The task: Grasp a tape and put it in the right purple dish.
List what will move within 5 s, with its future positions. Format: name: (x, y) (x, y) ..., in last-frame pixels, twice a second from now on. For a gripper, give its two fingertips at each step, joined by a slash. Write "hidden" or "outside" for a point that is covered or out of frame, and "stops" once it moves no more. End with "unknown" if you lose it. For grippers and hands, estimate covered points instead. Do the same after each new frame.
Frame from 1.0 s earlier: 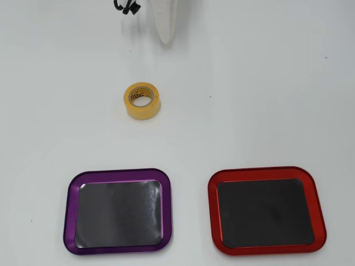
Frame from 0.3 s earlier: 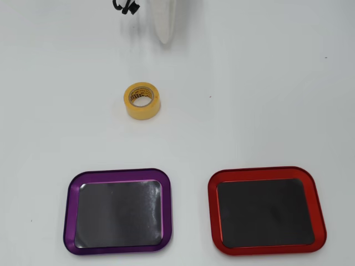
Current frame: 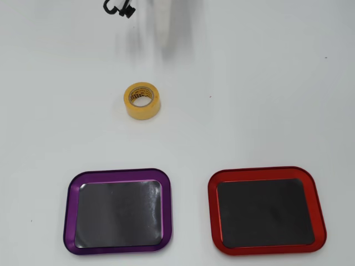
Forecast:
yellow tape roll: (142, 101) (142, 101) (142, 101) (141, 101) (141, 101) (140, 101) (140, 101) (140, 101) (140, 101) (140, 94) (183, 62)
gripper: (155, 37)/(155, 37) (153, 31)/(154, 36) (147, 69)/(150, 80) (134, 85)/(135, 99) (134, 81)/(135, 98) (137, 71)/(139, 89) (131, 68)/(133, 85) (135, 72)/(137, 89) (137, 77)/(139, 93) (140, 88)/(140, 89) (178, 50)/(178, 50)

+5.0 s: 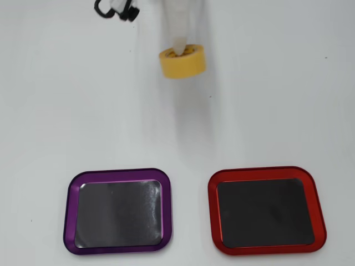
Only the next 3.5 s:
yellow tape roll: (183, 62) (165, 128) (116, 181) (130, 201) stops
gripper: (178, 50)/(178, 50) (157, 122)/(157, 122) (113, 171)/(113, 171) (114, 167)/(114, 172) (121, 96)/(121, 101) outside (163, 31)/(162, 33) (166, 38)/(166, 39)

